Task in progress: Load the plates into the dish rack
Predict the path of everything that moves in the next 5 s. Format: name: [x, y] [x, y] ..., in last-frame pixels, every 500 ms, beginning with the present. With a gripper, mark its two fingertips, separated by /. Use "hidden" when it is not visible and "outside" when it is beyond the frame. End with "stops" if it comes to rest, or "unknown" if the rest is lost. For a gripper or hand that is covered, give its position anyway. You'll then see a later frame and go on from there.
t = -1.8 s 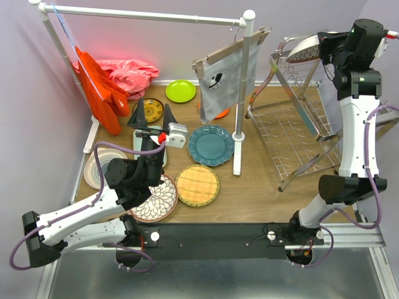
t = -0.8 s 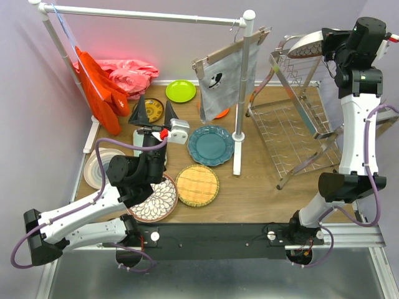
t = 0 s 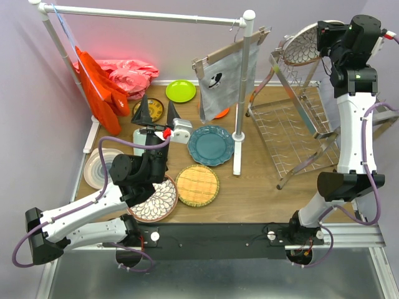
robot's left gripper: [148, 94]/[171, 101] [145, 94]/[168, 100] [145, 99]/[168, 105] [141, 101]/[165, 106] [145, 101]/[169, 107] [151, 102]/[174, 108] [153, 101]/[177, 108] [154, 100]/[178, 107] [155, 101]/[178, 107] [157, 101]/[181, 108] [158, 101]/[182, 108]
robot's right gripper: [320, 23]/[319, 29] [314, 21]/[313, 29] [324, 23]/[324, 33] [332, 21]/[335, 31] [367, 19]/[371, 29] [342, 30]/[352, 37] [337, 35]/[350, 38] [337, 36]/[347, 39] [343, 29]/[349, 31] [343, 28]/[347, 29] [341, 26]/[345, 27]

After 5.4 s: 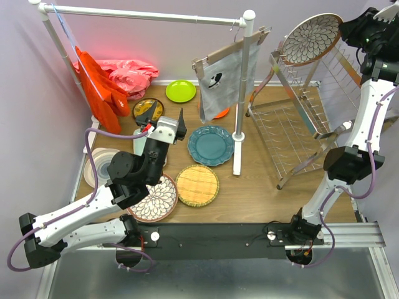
teal scalloped plate: [211, 145] [211, 145] [211, 145] [211, 145] [211, 145] [211, 145] [211, 145] [211, 145] [210, 145] [204, 145] [198, 145]
robot's left gripper: [159, 101]/[182, 108] [160, 101]/[183, 108] [160, 100]/[183, 108] [180, 106]/[201, 115] [194, 146]/[210, 151] [175, 140]/[190, 138] [174, 145]/[187, 142] [175, 145]/[188, 141] [190, 148]/[200, 146] [195, 146]/[195, 146] [185, 139]/[185, 139]
robot's right gripper: [339, 25]/[344, 26] [340, 24]/[344, 25] [339, 23]/[349, 26] [321, 44]/[345, 39] [305, 75]/[326, 56] [302, 82]/[320, 64] [304, 83]/[325, 69] stops

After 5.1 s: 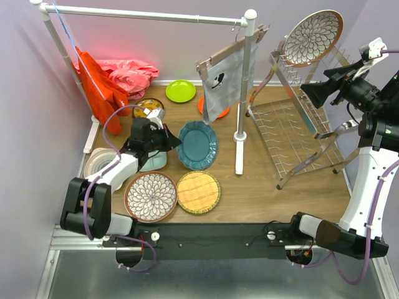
teal scalloped plate: [197, 145] [193, 145] [190, 146] [198, 151] [207, 155] [213, 150] [216, 144] [219, 138] [228, 128] [248, 113] [267, 98]
robot's left gripper: [181, 141]/[181, 141] [171, 142]/[171, 142] [171, 141]/[171, 141] [176, 144]/[176, 144] [183, 148]/[183, 148] [188, 139]/[188, 139] [191, 131]/[191, 131] [192, 129]/[192, 129] [180, 108]/[184, 114] [157, 76]/[172, 98] [210, 57]/[224, 85]
robot's right gripper: [303, 85]/[324, 72] [299, 86]/[315, 73] [290, 90]/[303, 75] [266, 101]/[274, 86] [245, 124]/[249, 109] [235, 131]/[240, 118] [231, 134]/[235, 125] [231, 128]/[231, 128] [241, 112]/[241, 112] [274, 93]/[275, 93] [286, 86]/[286, 85]

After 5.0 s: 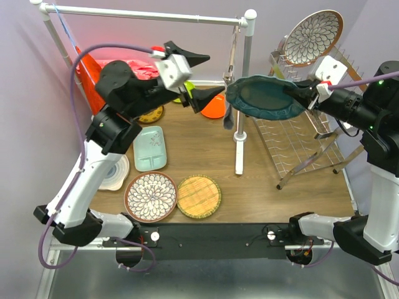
teal scalloped plate: [267, 98] [266, 105] [264, 108] [263, 108] [260, 107] [255, 102] [276, 82] [303, 58] [317, 43] [319, 34] [323, 32]
robot's left gripper: [210, 57]/[224, 85] [232, 77]/[240, 105] [245, 95]/[248, 105] [244, 97]/[246, 102] [241, 99]/[241, 99] [234, 97]/[234, 97] [240, 76]/[240, 76] [274, 52]/[274, 52] [290, 43]/[290, 43] [287, 35]/[287, 35] [289, 34]/[289, 34]
robot's right gripper: [286, 86]/[286, 86] [280, 94]/[280, 93] [277, 96]/[278, 95] [278, 97]/[278, 96] [276, 99]/[282, 86] [284, 88]/[303, 61] [321, 56]/[360, 28] [371, 24]/outside [391, 23]/outside [354, 38]/[396, 35] [320, 45]/[331, 59]

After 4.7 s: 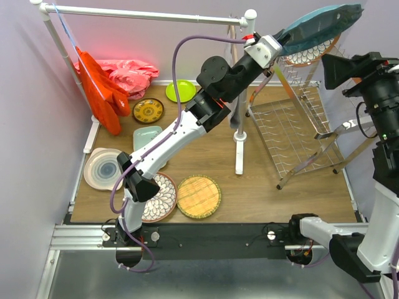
teal scalloped plate: [319, 31] [324, 37] [324, 51] [323, 57] [322, 62] [321, 64] [320, 65] [318, 66] [319, 64] [324, 59] [336, 50]
robot's left gripper: [286, 32]/[286, 32] [292, 41]/[292, 41] [298, 55]/[298, 55] [301, 61]/[301, 61] [302, 67]/[302, 67] [301, 65]/[301, 65] [301, 66]/[301, 66] [292, 53]/[305, 68] [284, 55]/[301, 74] [275, 58]/[294, 79] [249, 54]/[274, 76]
robot's right gripper: [325, 53]/[352, 55] [324, 46]/[330, 63] [325, 46]/[322, 68] [340, 44]/[335, 63] [342, 46]/[338, 62] [339, 53]/[337, 59] [337, 54]/[335, 60] [335, 54]/[334, 59] [337, 54]/[335, 58] [343, 48]/[341, 53] [356, 41]/[354, 45]

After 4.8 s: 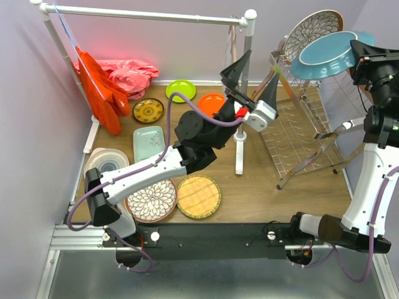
teal scalloped plate: [332, 55] [343, 41] [345, 40] [343, 48] [343, 49] [339, 51] [337, 51] [336, 53] [334, 57] [330, 57] [326, 50]
robot's left gripper: [253, 52]/[278, 73] [243, 62]/[268, 84] [216, 66]/[245, 88] [279, 51]/[298, 84] [304, 57]/[315, 88] [302, 58]/[314, 82] [293, 47]/[305, 63] [297, 46]/[308, 62] [301, 55]/[301, 55] [301, 56]/[302, 57] [295, 52]/[295, 52]
robot's right gripper: [354, 42]/[352, 46] [365, 30]/[363, 35] [368, 25]/[366, 30] [363, 35]/[361, 40] [366, 36]/[364, 40] [365, 37]/[362, 42] [363, 38]/[360, 42] [359, 40]/[357, 45] [355, 48]/[352, 52] [366, 32]/[353, 53] [365, 32]/[348, 62]

